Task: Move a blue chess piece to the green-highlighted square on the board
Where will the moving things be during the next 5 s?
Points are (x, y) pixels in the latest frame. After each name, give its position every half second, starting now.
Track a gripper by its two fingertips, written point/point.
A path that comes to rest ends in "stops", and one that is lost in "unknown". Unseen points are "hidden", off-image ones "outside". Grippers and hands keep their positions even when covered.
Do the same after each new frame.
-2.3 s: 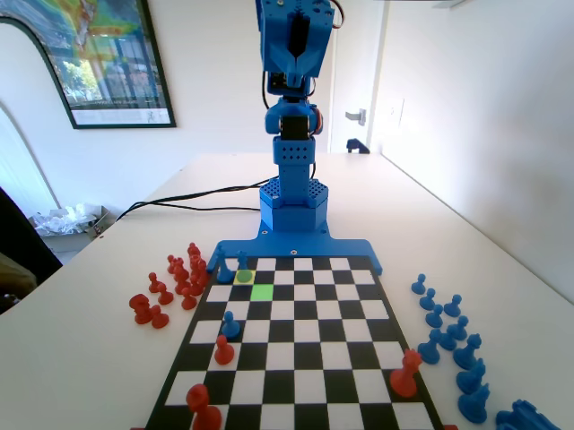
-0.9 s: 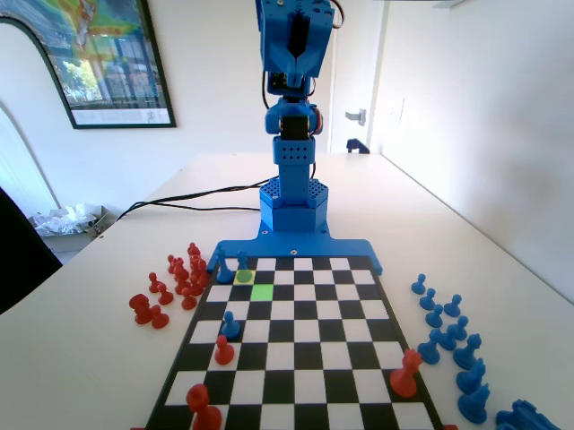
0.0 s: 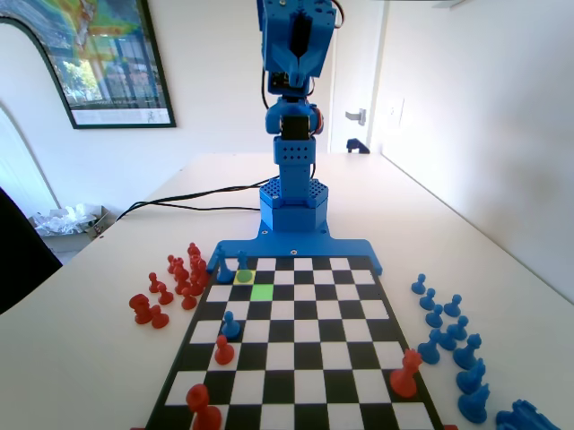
gripper: (291, 103)/(291, 103) (261, 120)/(261, 120) (244, 198)/(244, 198) (235, 226)/(235, 226) (231, 258)/(239, 253) (241, 266)/(250, 259) (247, 269)/(256, 262) (246, 272)/(255, 264) (237, 279)/(247, 271) (243, 284)/(251, 277) (242, 284)/(245, 282)

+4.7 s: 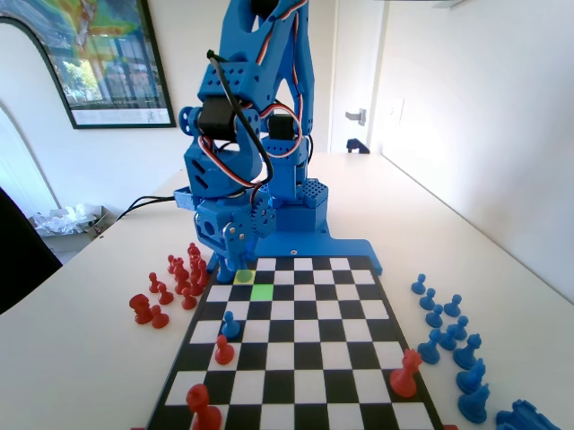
blue chess piece: (244, 268) (245, 267) (256, 260) (260, 271) (259, 277) (260, 279) stops
gripper: (241, 286)/(247, 281) (244, 278)/(248, 276) (261, 273)/(264, 270) (261, 292)/(264, 289) (258, 297)/(261, 294) (258, 300)/(261, 297) (257, 302)/(263, 297) (253, 292)/(260, 285) (235, 241)/(236, 241) (189, 154)/(189, 154) (188, 129)/(188, 129)

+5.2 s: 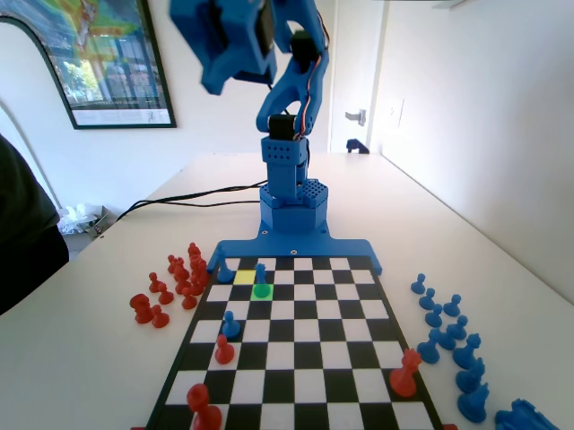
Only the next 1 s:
gripper: (207, 115)/(207, 115) (242, 109)/(242, 109) (271, 119)/(271, 119)

